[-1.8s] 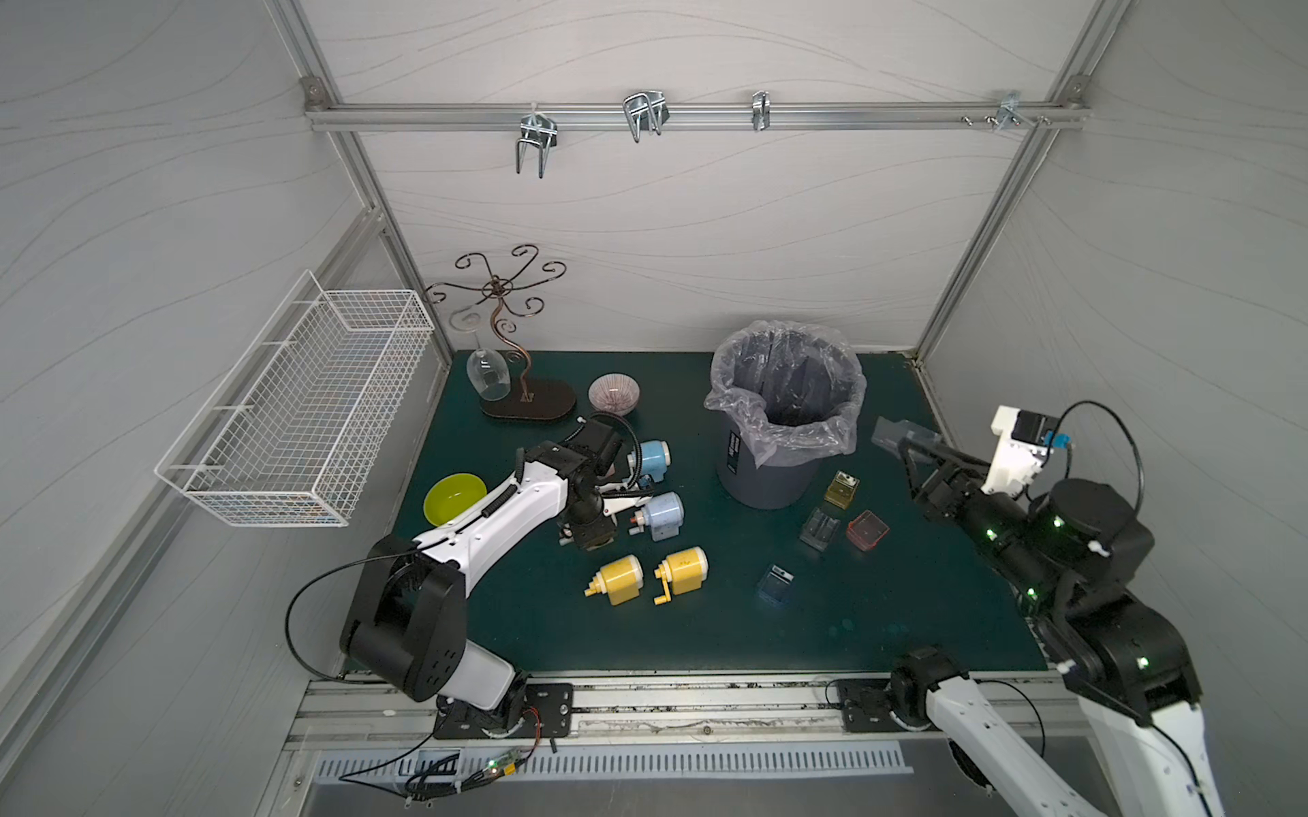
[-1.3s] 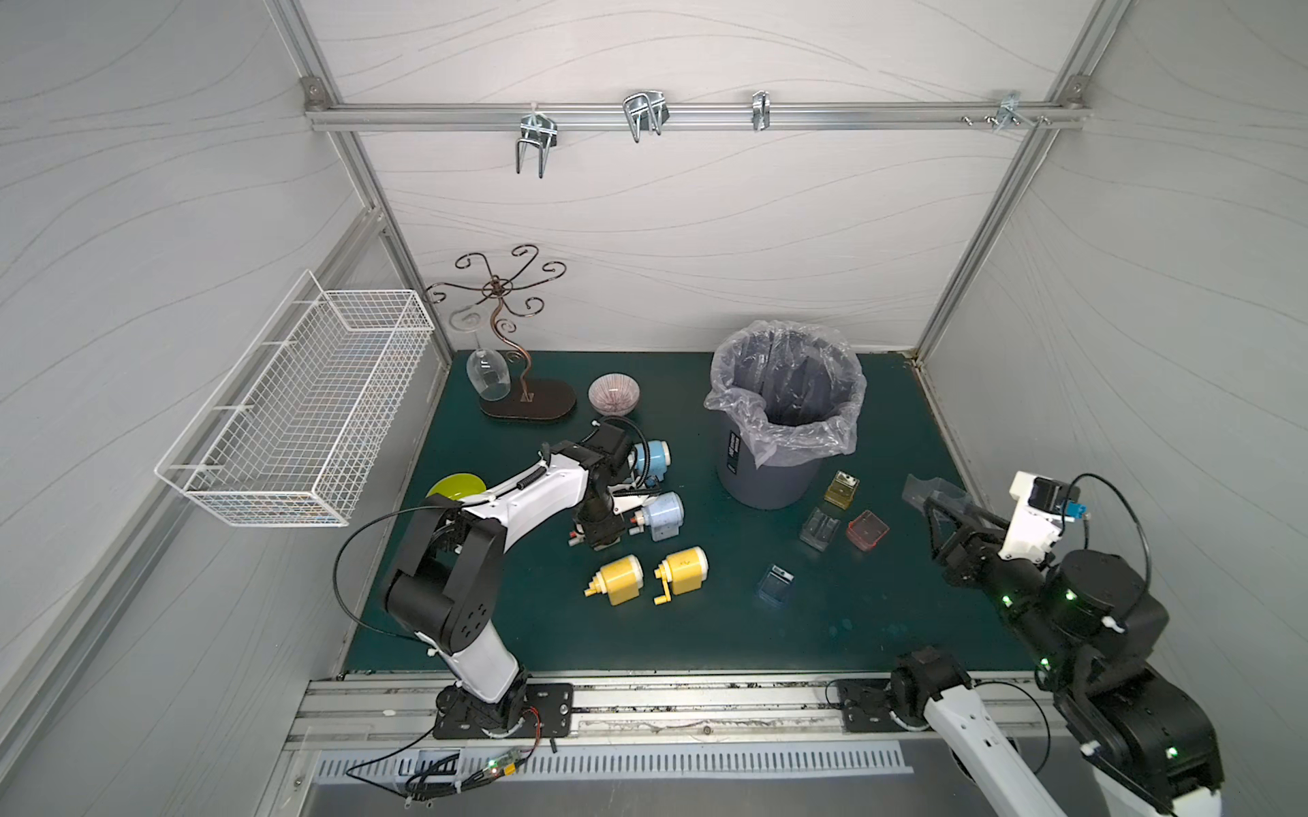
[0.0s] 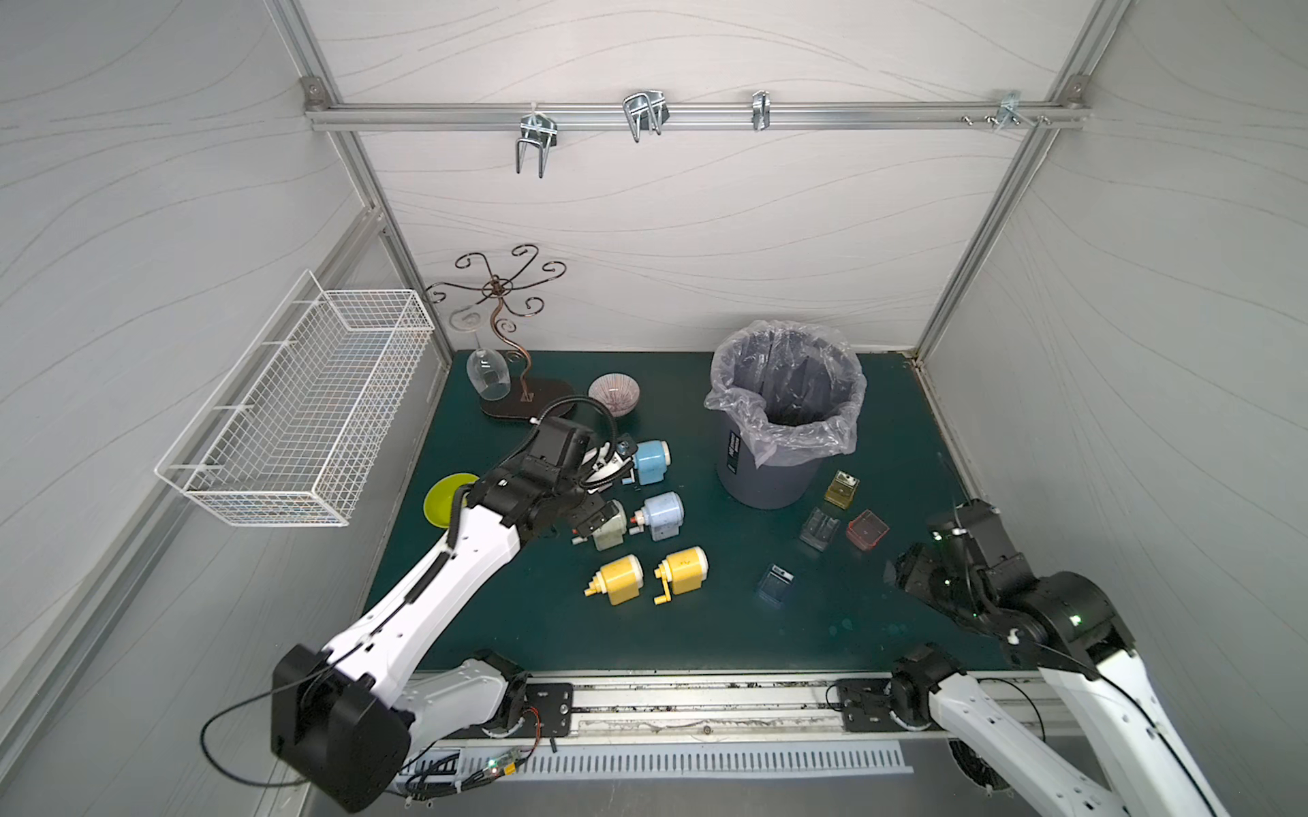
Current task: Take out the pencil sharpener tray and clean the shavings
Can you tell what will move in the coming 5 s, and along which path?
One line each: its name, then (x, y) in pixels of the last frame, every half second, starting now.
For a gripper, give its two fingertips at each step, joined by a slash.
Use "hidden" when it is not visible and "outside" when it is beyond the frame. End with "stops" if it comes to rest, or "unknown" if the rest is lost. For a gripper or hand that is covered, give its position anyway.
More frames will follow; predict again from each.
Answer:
clear grey sharpener tray: (901, 572) hidden hidden hidden hidden hidden (846, 551) stops
clear red sharpener tray: (867, 531) hidden hidden (867, 531) (867, 531) (867, 531) (896, 506) (901, 500) hidden hidden (901, 500)
left gripper: (611, 517)/(599, 486) (587, 529)/(576, 500) (568, 574)/(582, 533) (558, 595)/(578, 547) (557, 598)/(576, 549) (556, 598)/(574, 547) (554, 598)/(573, 546) (562, 593)/(579, 543) (581, 580)/(596, 536) (595, 584)/(615, 547) (601, 615)/(609, 576)
right gripper: (909, 556)/(899, 582) (834, 535)/(858, 554) (815, 517)/(844, 531) (778, 551)/(806, 555) (810, 552)/(838, 557) (832, 558)/(858, 566) (830, 556)/(863, 564) (831, 545)/(866, 558) (851, 518)/(865, 540) (860, 494)/(858, 525) (875, 496)/(873, 531)

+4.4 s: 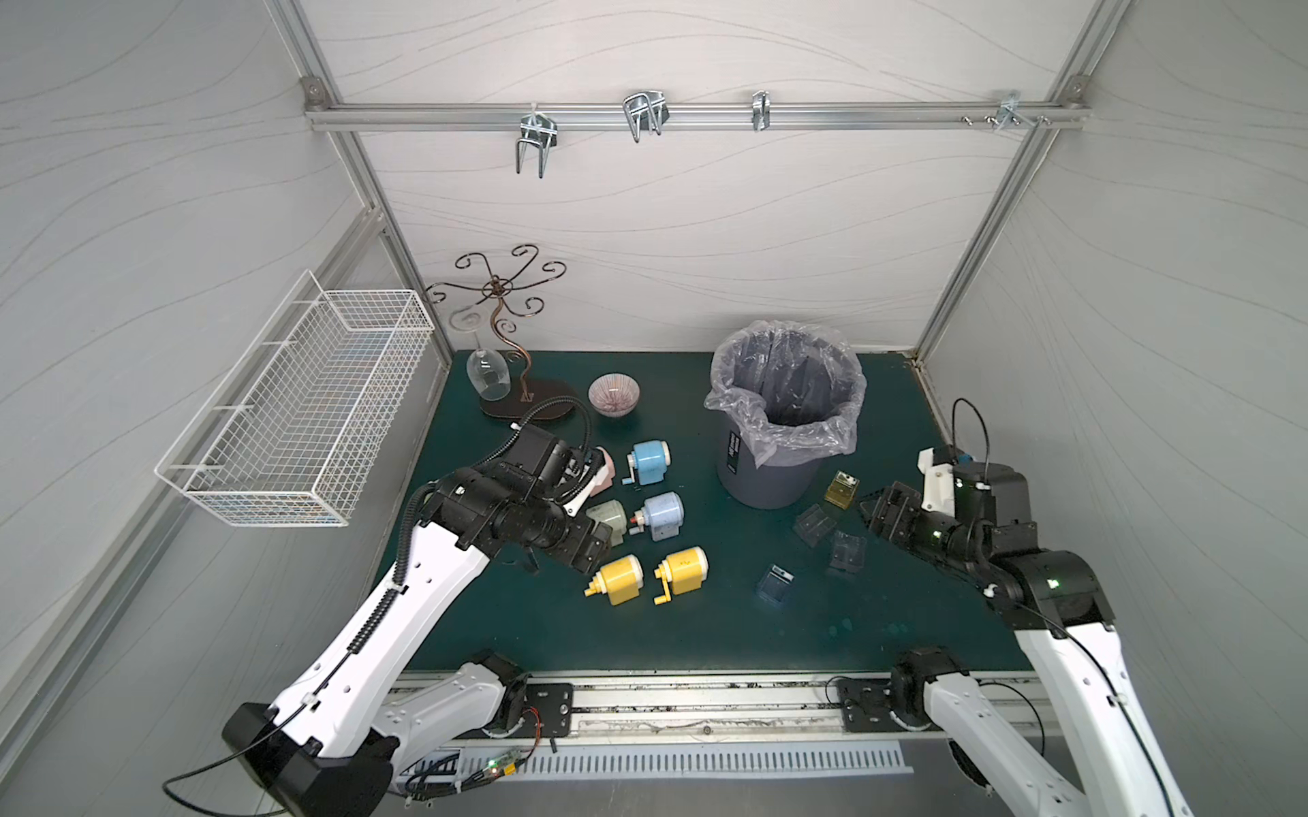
yellow pencil sharpener: (615, 580) (615, 580) (615, 580) (615, 580) (614, 579) (614, 577) (630, 585) (638, 593) (643, 602) stops
left gripper: (597, 570)/(609, 531) (600, 609)/(610, 570) (616, 610)/(612, 568) (621, 604)/(614, 565) (622, 596)/(615, 563) (618, 588)/(615, 559) (624, 598)/(625, 565) (629, 607)/(631, 572) (633, 617)/(635, 579) stops
right gripper: (867, 496)/(864, 525) (872, 496)/(870, 530) (873, 503)/(871, 538) (872, 510)/(871, 544) (869, 515)/(869, 549) (839, 518)/(839, 556) (729, 534)/(722, 588) (746, 543)/(733, 606) (739, 556)/(726, 622) (682, 571)/(674, 634) (676, 572)/(668, 634)

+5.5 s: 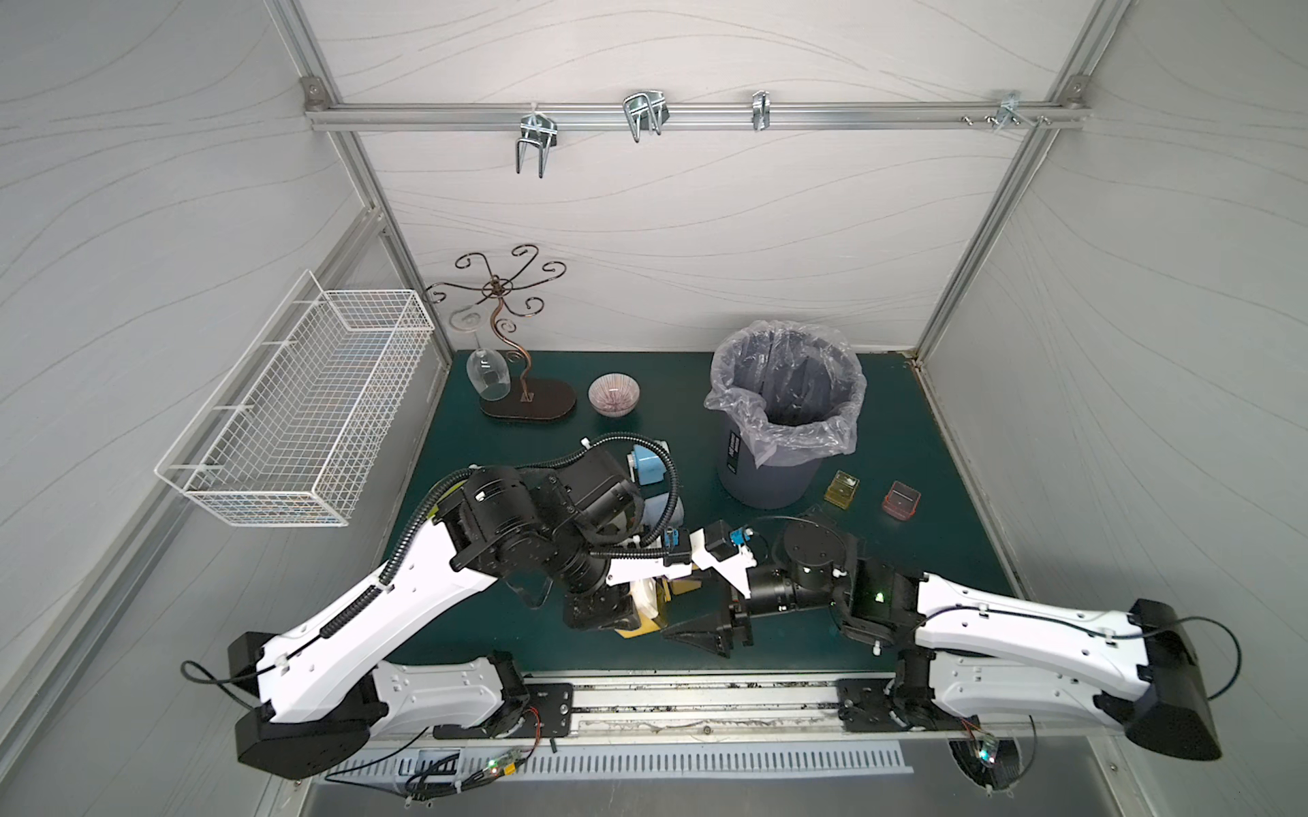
yellow pencil sharpener: (636, 607) (634, 607) (636, 611) (636, 611) (634, 612) (634, 614) (648, 608) (656, 608) (660, 609) (632, 623) (608, 627)
clear yellow sharpener tray: (658, 603) (658, 603) (660, 607) (660, 607) (659, 608) (658, 609) (671, 604) (678, 603) (684, 603) (699, 578) (722, 558)
left gripper: (627, 623)/(630, 584) (627, 623)/(627, 584) (630, 627)/(630, 588) (630, 627)/(630, 588) (628, 628)/(628, 590) (627, 631)/(627, 592) (642, 626)/(642, 587) (650, 626)/(650, 588) (654, 627)/(654, 588) (624, 639)/(626, 601) (600, 645)/(602, 606)
right gripper: (670, 574)/(662, 635) (666, 568)/(658, 625) (666, 574)/(660, 629) (666, 576)/(660, 629) (664, 588)/(659, 625) (662, 592)/(658, 625) (675, 587)/(673, 622) (683, 588)/(681, 621) (688, 587)/(686, 621) (710, 560)/(710, 596) (736, 541)/(736, 578)

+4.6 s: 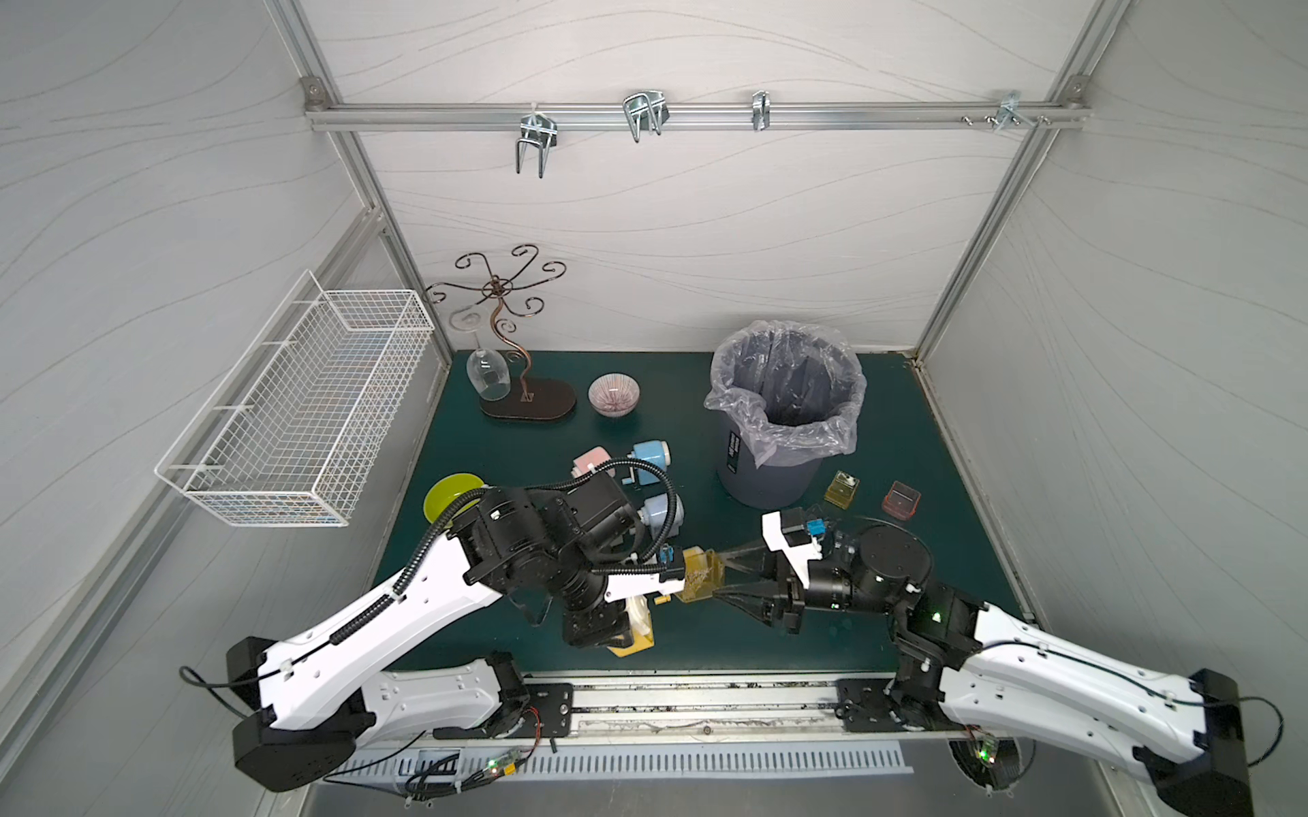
yellow pencil sharpener: (627, 625) (605, 627) (598, 624) (600, 621) (604, 619) (603, 620) (606, 615) (609, 604) (611, 591) stops
clear yellow sharpener tray: (701, 574) (726, 556) (778, 407) (815, 375) (797, 369) (803, 356) (803, 350) (811, 359) (848, 379) (888, 428) (889, 481)
left gripper: (619, 641)/(621, 603) (597, 645)/(599, 607) (598, 642)/(597, 605) (602, 641)/(600, 603) (606, 640)/(604, 601) (606, 641)/(603, 602) (610, 635)/(606, 596) (615, 624)/(609, 586) (617, 610)/(609, 573) (619, 605)/(607, 568) (629, 608)/(605, 564)
right gripper: (713, 556)/(713, 592) (740, 539)/(740, 576) (791, 400)/(788, 423) (826, 362)/(825, 389) (814, 351)/(809, 388) (822, 341)/(815, 377) (823, 338)/(815, 373) (828, 346)/(823, 379) (862, 368)/(862, 393) (901, 423)/(897, 444) (898, 476)/(890, 497)

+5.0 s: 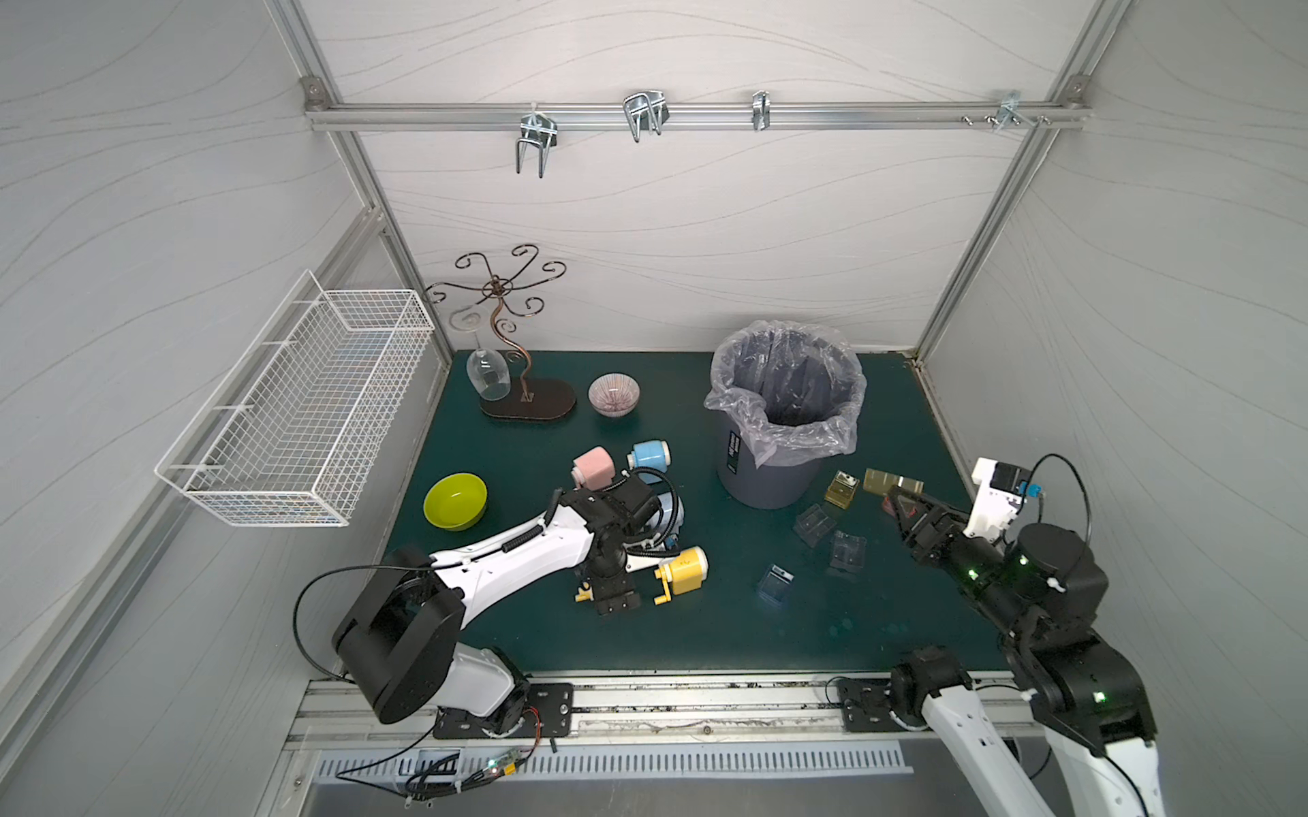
clear yellow sharpener tray: (889, 484) (882, 515) (875, 545) hidden hidden hidden hidden hidden (799, 600) stops
left gripper: (630, 609)/(605, 564) (621, 590)/(601, 552) (613, 572)/(597, 541) (589, 583)/(584, 548) (574, 591)/(577, 552) (570, 596)/(578, 557) (564, 603)/(577, 565) (561, 610)/(579, 571) (575, 605)/(587, 565) (587, 558)/(595, 518) (566, 518)/(571, 482)
right gripper: (897, 480)/(889, 500) (891, 507)/(880, 528) (885, 533)/(871, 556) (838, 552)/(850, 564) (809, 570)/(838, 576) (804, 583)/(833, 591) (792, 591)/(822, 602) (802, 575)/(842, 587) (900, 503)/(906, 546) (899, 448)/(897, 496) (914, 426)/(906, 462)

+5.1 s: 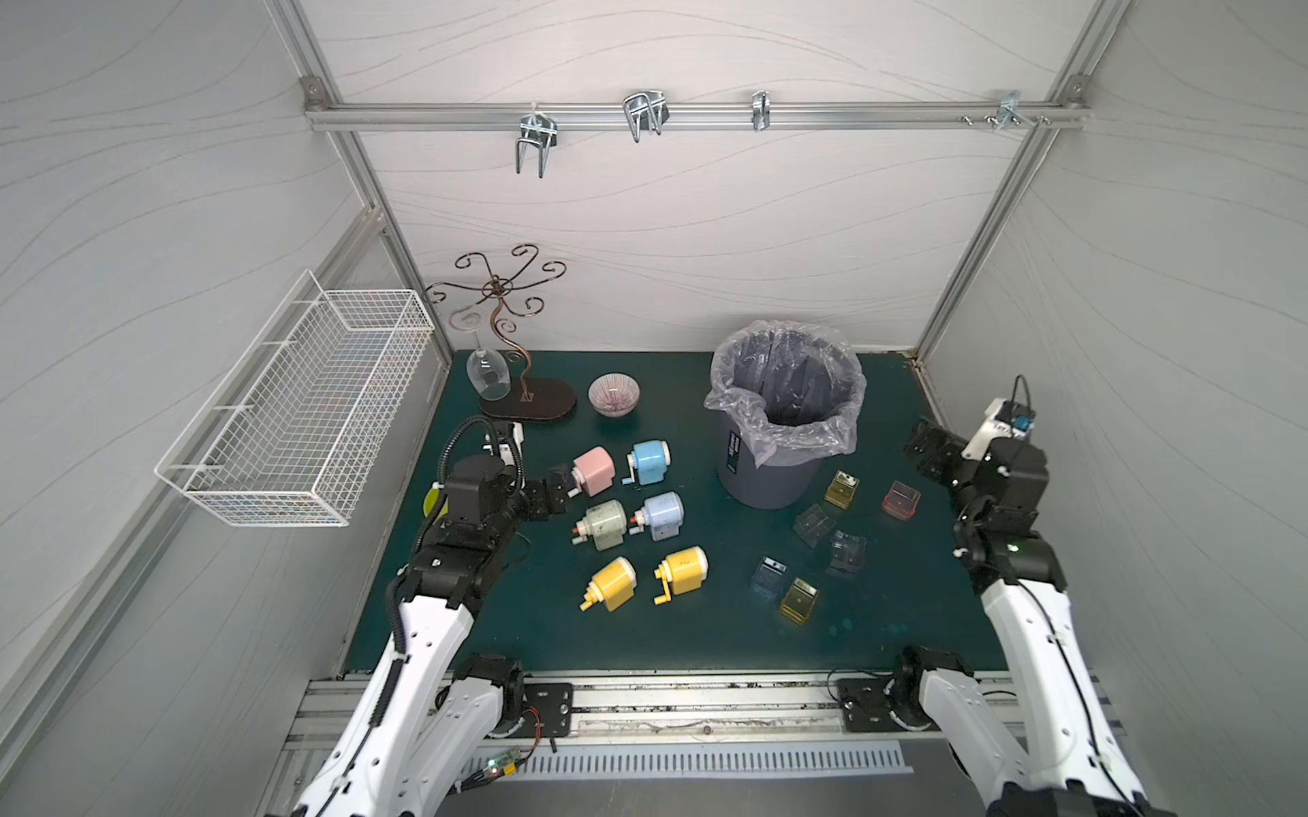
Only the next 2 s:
left gripper: (560, 511)/(564, 476) (534, 509)/(537, 479) (539, 504)/(537, 476) (553, 503)/(551, 474) (554, 498)/(552, 470)
right gripper: (920, 423)/(909, 455) (865, 450)/(858, 478) (842, 465)/(838, 493) (827, 469)/(823, 498) (826, 466)/(822, 494)

